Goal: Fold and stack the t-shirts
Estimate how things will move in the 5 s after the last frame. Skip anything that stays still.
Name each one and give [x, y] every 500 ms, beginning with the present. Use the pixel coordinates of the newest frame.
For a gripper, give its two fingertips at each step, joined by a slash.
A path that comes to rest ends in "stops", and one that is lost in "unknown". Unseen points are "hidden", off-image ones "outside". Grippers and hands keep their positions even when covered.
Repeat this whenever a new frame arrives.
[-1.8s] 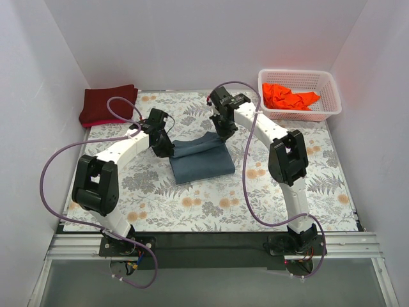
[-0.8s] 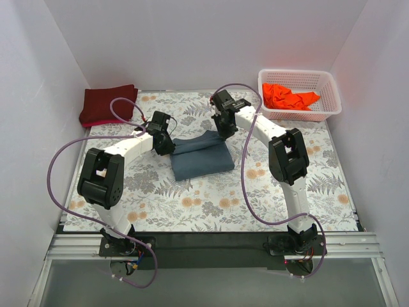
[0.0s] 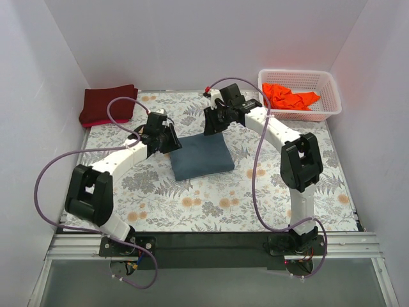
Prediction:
robot's left gripper: [176, 148]/[181, 146] [176, 140]/[178, 139] [172, 131]/[180, 126] [182, 170]/[183, 169] [180, 169]/[181, 168] [177, 172]/[178, 171] [177, 172]/[177, 171] [175, 173]/[176, 172] [172, 141]/[173, 140] [172, 140]/[174, 139] [155, 134]/[167, 125]
robot's right gripper: [205, 134]/[209, 132] [209, 133]/[212, 133] [210, 125]/[214, 126] [193, 153]/[195, 154] [198, 155]/[200, 157] [185, 167]/[187, 168] [195, 167]/[196, 168] [217, 166]/[219, 167] [212, 130]/[214, 130] [213, 129]/[215, 130] [213, 125]/[218, 125]

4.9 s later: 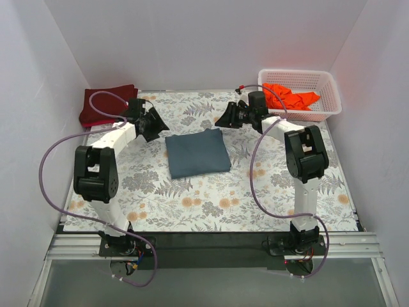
blue-grey t-shirt: [197, 153] [197, 153] [197, 153] [197, 153] [199, 152] [201, 151] [202, 150] [199, 147] [177, 127] [152, 106] [129, 97]
robot's left gripper: [159, 136]/[168, 129] [134, 155]/[153, 141] [128, 186]/[144, 169] [134, 187]/[149, 170] [150, 174]/[159, 156] [168, 170]/[176, 151] [177, 164]/[185, 148] [181, 156]/[182, 154] [157, 127]/[158, 126] [131, 94]/[133, 94] [108, 80]/[110, 80]
robot's right gripper: [215, 124]/[219, 125] [181, 170]/[189, 159] [175, 181]/[180, 168] [178, 173]/[178, 173] [179, 167]/[179, 167] [183, 166]/[183, 166] [182, 160]/[182, 160] [182, 166]/[185, 162] [205, 178]/[217, 166] [220, 184]/[232, 173] [215, 181]/[228, 171]

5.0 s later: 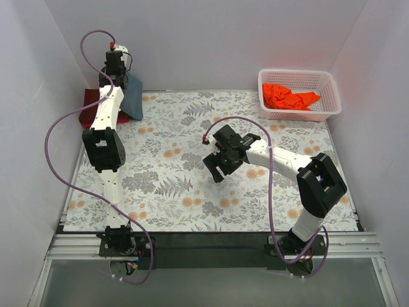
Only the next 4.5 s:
blue-grey t-shirt: [129, 97] [122, 97] [115, 97] [110, 97] [106, 98] stops
robot's left gripper: [110, 81]/[112, 82] [91, 79]/[93, 79] [93, 94]/[94, 94] [83, 94]/[87, 95] [76, 95]/[93, 96] [100, 90]/[119, 82] [119, 114]/[136, 100] [88, 151]/[109, 133] [101, 156]/[119, 139] [108, 149]/[124, 132]
robot's right gripper: [215, 181]/[228, 171] [215, 183]/[229, 173] [214, 186]/[229, 176] [215, 186]/[230, 176] [214, 186]/[230, 176] [216, 177]/[233, 167] [262, 131]/[285, 130] [287, 135]/[313, 137] [286, 137]/[312, 139] [283, 135]/[309, 137]

